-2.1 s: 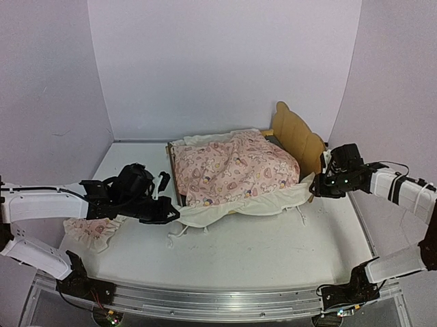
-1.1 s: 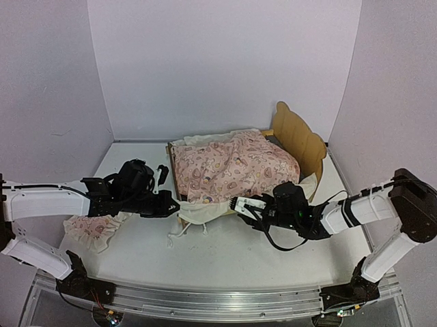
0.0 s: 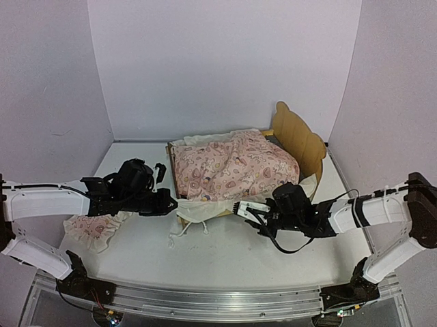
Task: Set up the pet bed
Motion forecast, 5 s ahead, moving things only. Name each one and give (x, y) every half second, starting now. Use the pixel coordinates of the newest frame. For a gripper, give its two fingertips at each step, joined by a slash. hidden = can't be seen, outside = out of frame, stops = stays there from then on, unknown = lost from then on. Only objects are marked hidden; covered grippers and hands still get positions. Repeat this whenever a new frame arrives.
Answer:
wooden pet bed frame: (249, 169) (249, 169) (249, 169) (249, 169) (249, 169) (249, 169) (249, 169) (248, 169) (248, 175) (253, 186) (256, 184)
large pink patterned cushion with cream ruffles and ties: (238, 174) (238, 174) (238, 174) (238, 174) (237, 176) (237, 178) (236, 178) (236, 178) (241, 187) (253, 202) (256, 198)
robot's left gripper: (175, 205)/(176, 205) (176, 204)/(176, 204) (176, 205)/(177, 205) (176, 205)/(176, 204) (176, 202)/(176, 202) (170, 232)/(174, 231) (152, 171)/(168, 164) (160, 161)/(177, 157) (153, 148)/(169, 143) (160, 157)/(176, 151) (180, 181)/(193, 172)
robot's right gripper: (246, 221)/(248, 213) (239, 216)/(242, 206) (238, 215)/(241, 208) (245, 212)/(245, 212) (259, 217)/(259, 217) (267, 217)/(274, 206) (303, 125)/(331, 121) (302, 139)/(313, 134) (303, 138)/(305, 137) (293, 127)/(297, 120) (262, 120)/(285, 108)

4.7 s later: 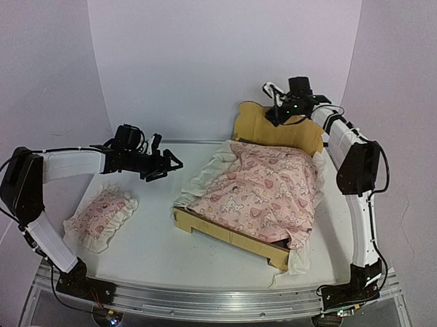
wooden pet bed frame: (256, 184) (256, 184) (261, 185) (252, 185) (244, 184) (244, 184) (242, 183) (247, 183) stops
large pink patterned cushion with cream ruffles and ties: (256, 198) (256, 198) (259, 198) (257, 195) (255, 192) (255, 192) (254, 190) (262, 185) (265, 184) stops
robot's left gripper: (168, 174)/(182, 165) (192, 187)/(202, 177) (200, 200)/(205, 195) (225, 216)/(233, 215) (187, 177)/(204, 181) (154, 126)/(170, 121) (178, 135)/(187, 131) (173, 159)/(185, 158) (139, 164)/(155, 160) (144, 208)/(154, 203) (155, 217)/(164, 216)
robot's right gripper: (266, 117)/(282, 103) (311, 139)/(337, 140) (301, 185)/(313, 193) (278, 155)/(290, 158) (315, 133)/(338, 131) (316, 175)/(337, 187) (309, 181)/(326, 196) (305, 161)/(324, 170) (248, 153)/(269, 140) (201, 216)/(201, 200) (201, 214)/(201, 206)

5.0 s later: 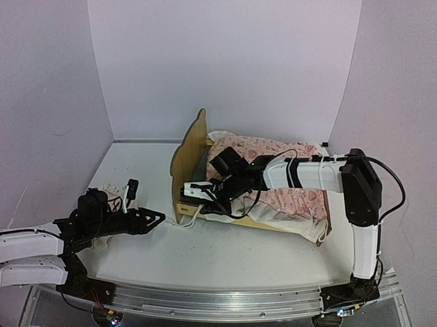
robot's left gripper: (155, 217)/(164, 216) (173, 214)/(182, 219) (177, 211)/(186, 215) (151, 209)/(162, 205) (163, 221)/(177, 222) (188, 254)/(190, 254) (183, 249)/(190, 252) (151, 216)/(162, 213) (158, 216)/(172, 216) (172, 222)/(184, 226) (188, 245)/(195, 252)
robot's right gripper: (201, 214)/(201, 206) (207, 209)/(207, 207) (211, 226)/(212, 212) (180, 236)/(182, 219) (193, 228)/(197, 214) (198, 228)/(202, 213) (205, 235)/(206, 216) (184, 234)/(184, 220) (187, 239)/(189, 226) (201, 226)/(205, 212) (203, 228)/(206, 214)

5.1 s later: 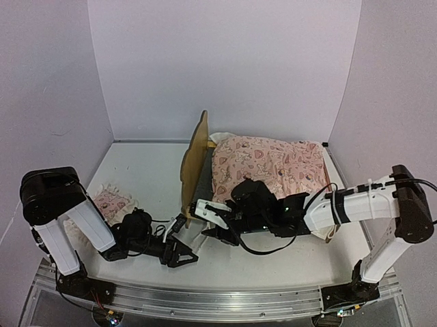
robot's left gripper: (191, 251)/(197, 258) (176, 246)/(182, 253) (147, 227)/(159, 228) (134, 224)/(151, 222) (166, 227)/(181, 231) (202, 238)/(211, 243) (206, 238)/(212, 241) (209, 242)/(209, 242) (208, 207)/(208, 207) (203, 173)/(203, 173) (210, 183)/(210, 183)
robot's right gripper: (203, 233)/(206, 220) (188, 249)/(187, 235) (186, 256)/(183, 244) (187, 254)/(186, 252) (208, 231)/(208, 231) (227, 245)/(227, 245) (232, 247)/(232, 247) (236, 247)/(236, 247) (231, 246)/(231, 246) (227, 241)/(227, 241) (227, 241)/(227, 241)

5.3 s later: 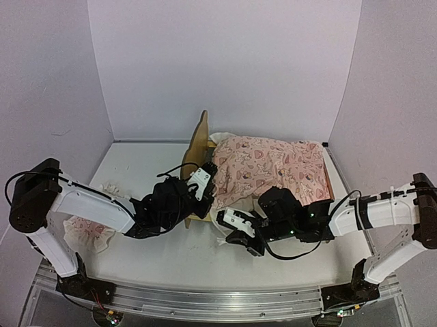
robot's left gripper: (212, 186)/(213, 186) (209, 197)/(209, 197) (214, 190)/(214, 190) (212, 200)/(212, 200) (210, 200)/(210, 200) (204, 195)/(204, 195) (206, 193)/(206, 193) (214, 192)/(214, 192) (216, 195)/(216, 195) (218, 188)/(218, 189) (216, 207)/(217, 207)
robot's right gripper: (227, 240)/(227, 240) (229, 241)/(229, 241) (228, 241)/(228, 241) (228, 241)/(228, 241) (223, 242)/(229, 218) (216, 221)/(218, 205) (222, 202)/(222, 202) (233, 189)/(234, 189) stops

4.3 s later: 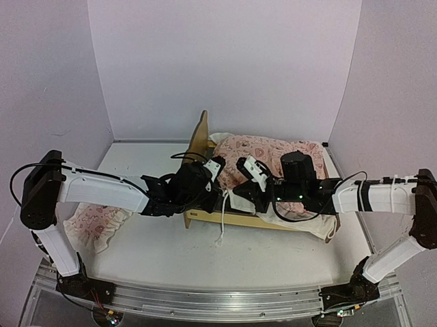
wooden pet bed frame: (257, 183) (257, 183) (257, 183) (257, 183) (247, 181) (244, 181) (244, 181) (243, 183) (242, 185) stops
large pink patterned cushion with cream ruffles and ties: (273, 182) (273, 182) (274, 183) (274, 183) (265, 183) (262, 183) (262, 183) (261, 185) (261, 187) stops
robot's left gripper: (217, 190)/(217, 191) (218, 200)/(218, 201) (218, 205)/(218, 206) (207, 193)/(219, 203) (173, 164)/(190, 169) (166, 163)/(180, 166) (150, 150)/(166, 152) (139, 154)/(157, 154) (142, 165)/(159, 163) (143, 167)/(160, 165) (142, 190)/(153, 190)
robot's right gripper: (234, 191)/(234, 191) (235, 193)/(235, 192) (235, 192)/(235, 192) (238, 206)/(238, 205) (225, 204)/(232, 188) (186, 209)/(200, 194) (189, 212)/(197, 204) (190, 219)/(197, 213) (188, 232)/(197, 221) (186, 236)/(199, 222) (176, 217)/(193, 203)

